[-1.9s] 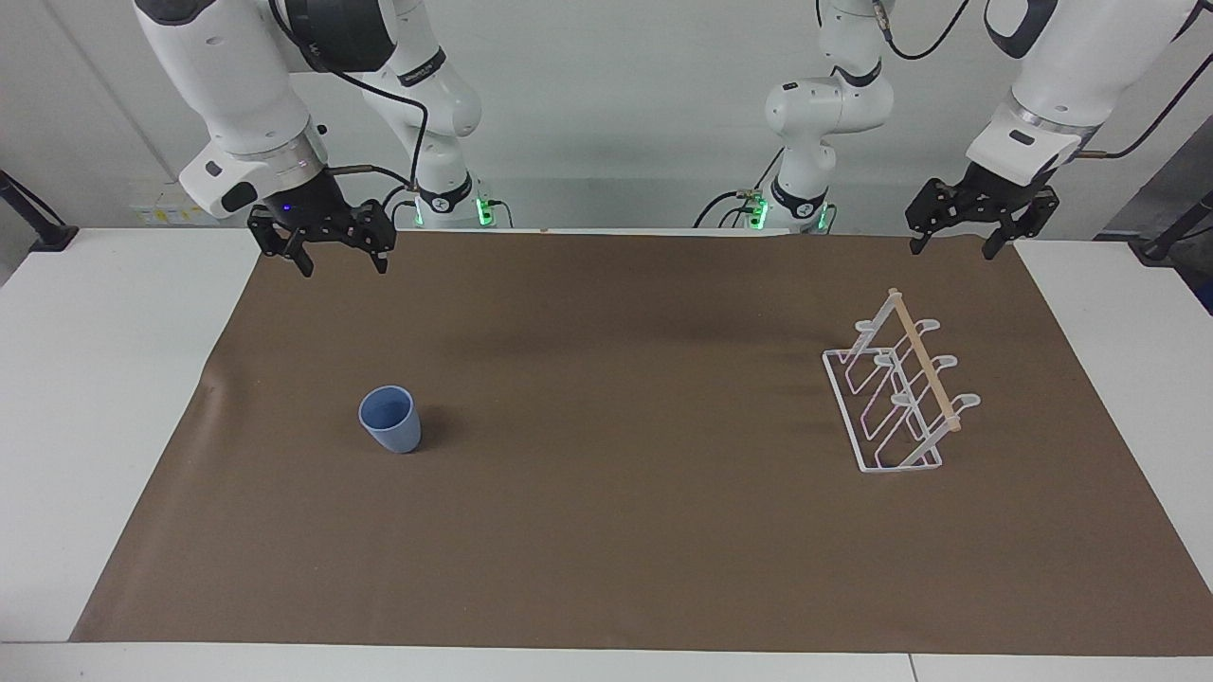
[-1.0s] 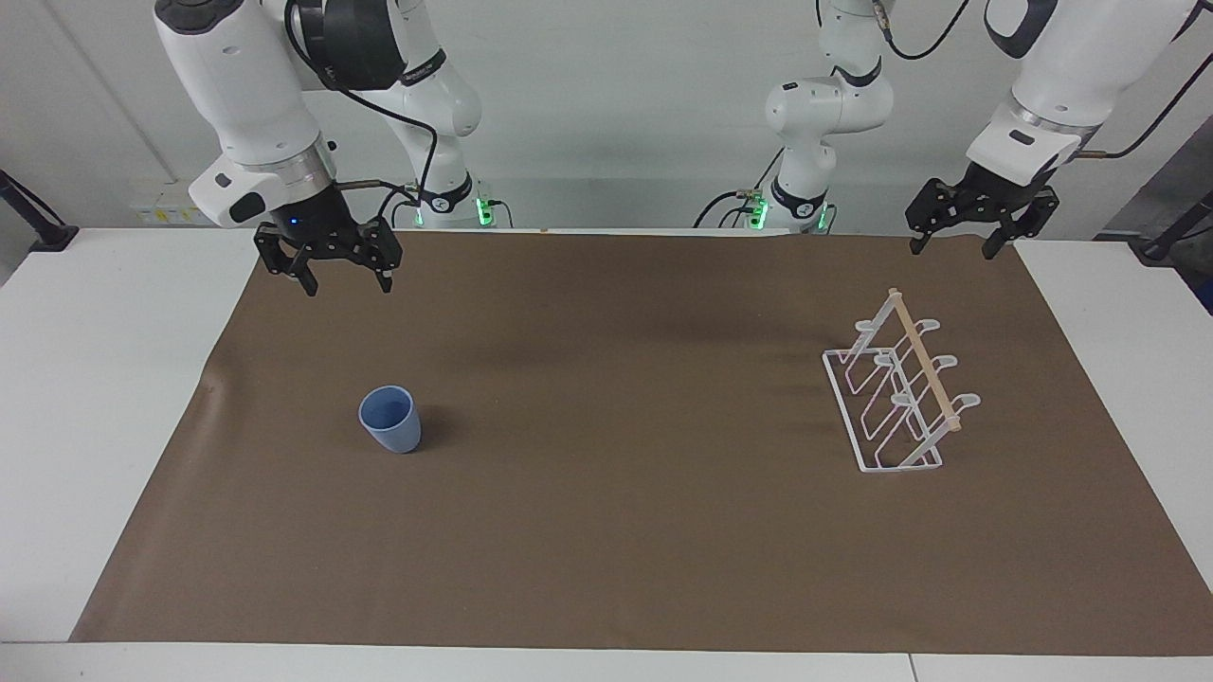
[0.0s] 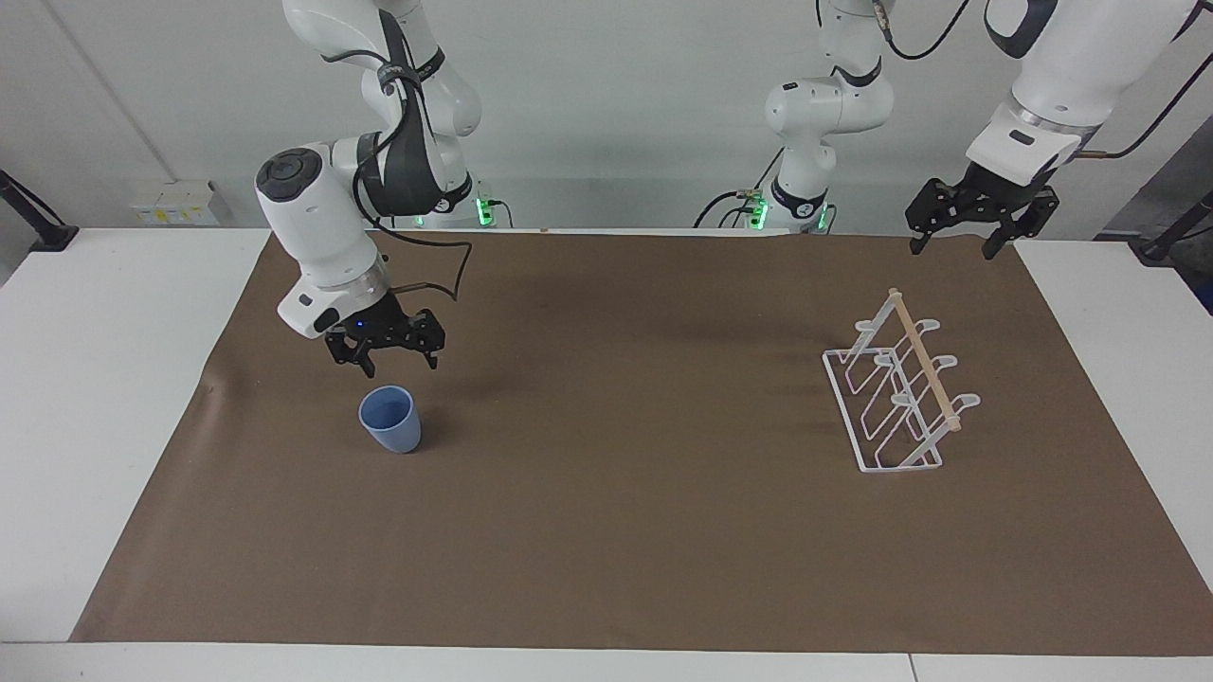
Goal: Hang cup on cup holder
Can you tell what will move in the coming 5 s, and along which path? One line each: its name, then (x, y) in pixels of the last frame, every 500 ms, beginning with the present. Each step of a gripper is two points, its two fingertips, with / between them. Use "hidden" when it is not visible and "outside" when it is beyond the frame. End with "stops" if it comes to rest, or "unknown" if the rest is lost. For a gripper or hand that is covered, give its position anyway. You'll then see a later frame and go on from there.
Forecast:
blue cup: (390, 419) (390, 419) (391, 419) (394, 420) (397, 422) (400, 422) (409, 421) (452, 414) (541, 400) (622, 374) (691, 322)
robot's left gripper: (919, 249)/(986, 253) (919, 249)/(986, 253) (919, 249)/(986, 253) (919, 249)/(986, 253) (919, 249)/(986, 253) (919, 249)/(986, 252) (898, 245)/(958, 247) (877, 250)/(923, 238) (846, 266)/(855, 233) (831, 273)/(812, 234) (838, 307)/(809, 266)
robot's right gripper: (375, 374)/(432, 366) (390, 398)/(446, 388) (401, 416)/(456, 406) (410, 421)/(444, 414) (424, 420)/(429, 419) (424, 420)/(429, 419) (433, 417)/(437, 416) (470, 409)/(474, 407) (564, 387)/(568, 385) (647, 358)/(651, 356) (705, 307)/(709, 304)

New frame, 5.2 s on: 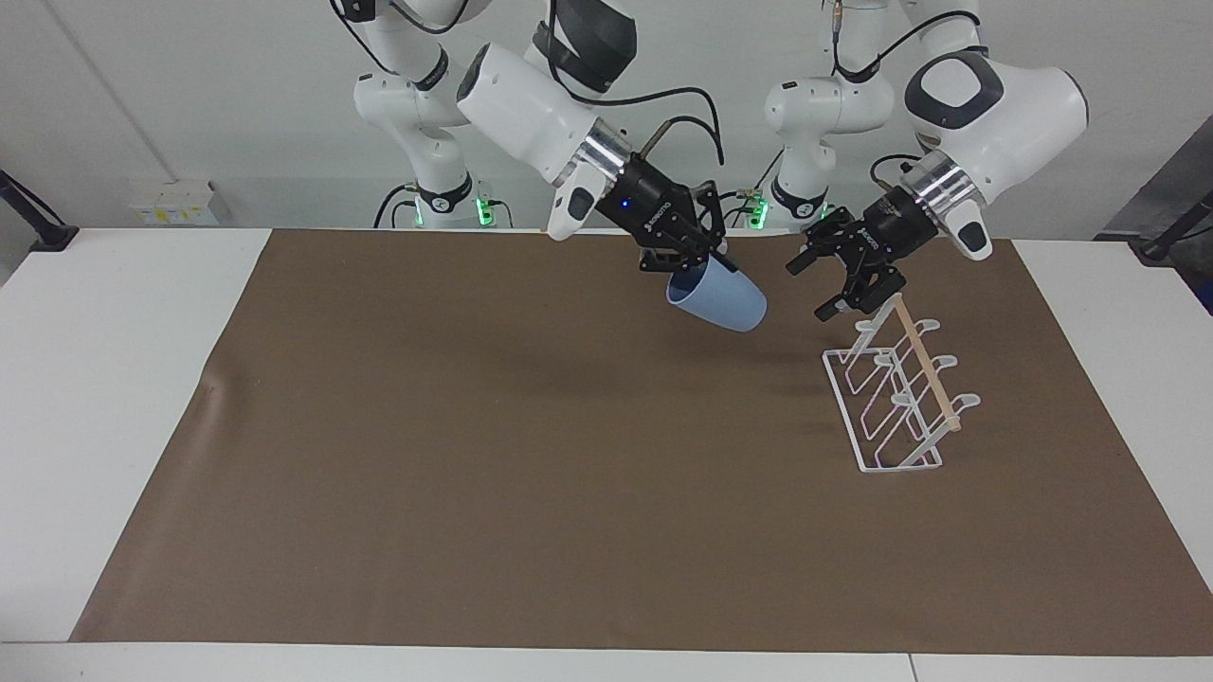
blue cup: (716, 296) (738, 267) (750, 257) (751, 256) (751, 256) (753, 258) (787, 277) (837, 303) (900, 336) (931, 368) (931, 379)
robot's left gripper: (822, 315)/(795, 273) (816, 308)/(785, 266) (804, 294)/(775, 252) (787, 287)/(763, 245) (778, 283)/(760, 251) (778, 284)/(760, 252) (803, 297)/(790, 268) (859, 319)/(852, 291) (927, 349)/(931, 317) (952, 384)/(960, 349) (948, 394)/(958, 358)
robot's right gripper: (730, 274)/(733, 271) (765, 232)/(769, 228) (767, 231)/(771, 227) (767, 232)/(770, 228) (766, 233)/(769, 229) (749, 247)/(779, 215) (743, 250)/(777, 215) (684, 277)/(719, 248) (568, 300)/(603, 279) (447, 285)/(487, 273) (407, 264)/(447, 259)

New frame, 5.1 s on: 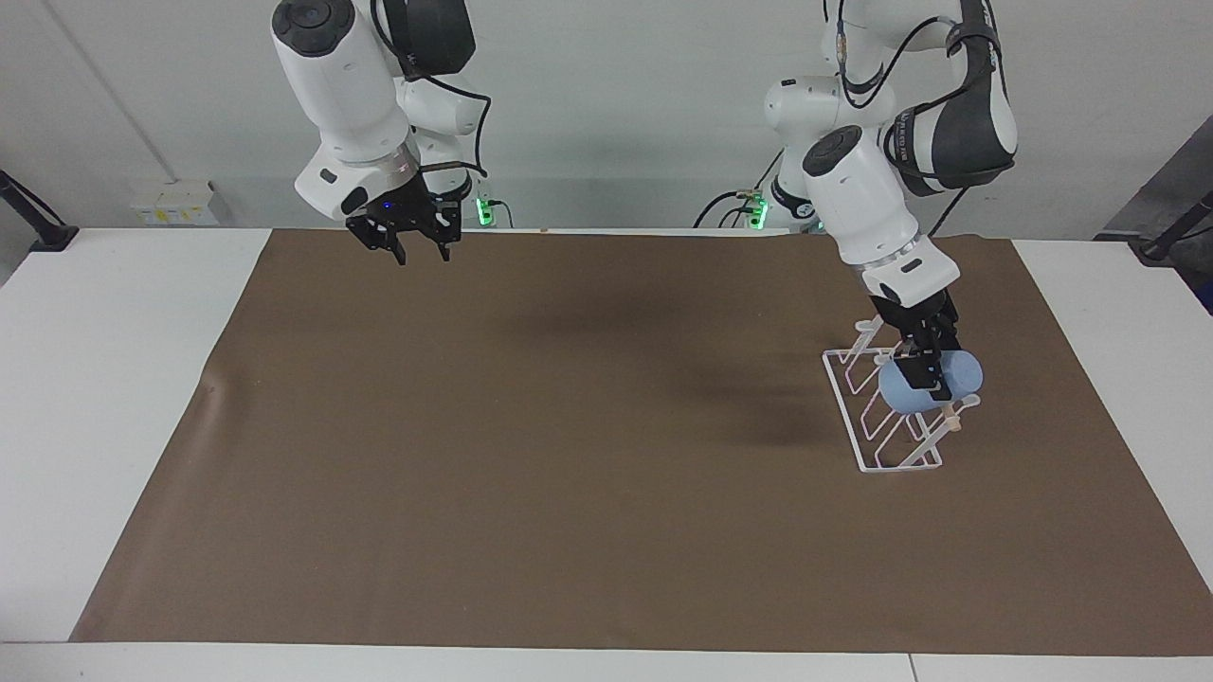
blue cup: (931, 381) (927, 384) (913, 396) (887, 422) stops
robot's left gripper: (947, 395)/(958, 360) (942, 398)/(955, 363) (936, 402)/(951, 366) (931, 405)/(950, 362) (900, 403)/(921, 362) (862, 352)/(902, 324) (863, 300)/(925, 290) (892, 263)/(959, 261) (892, 253)/(960, 252) (933, 251)/(999, 252) (940, 248)/(1006, 250)

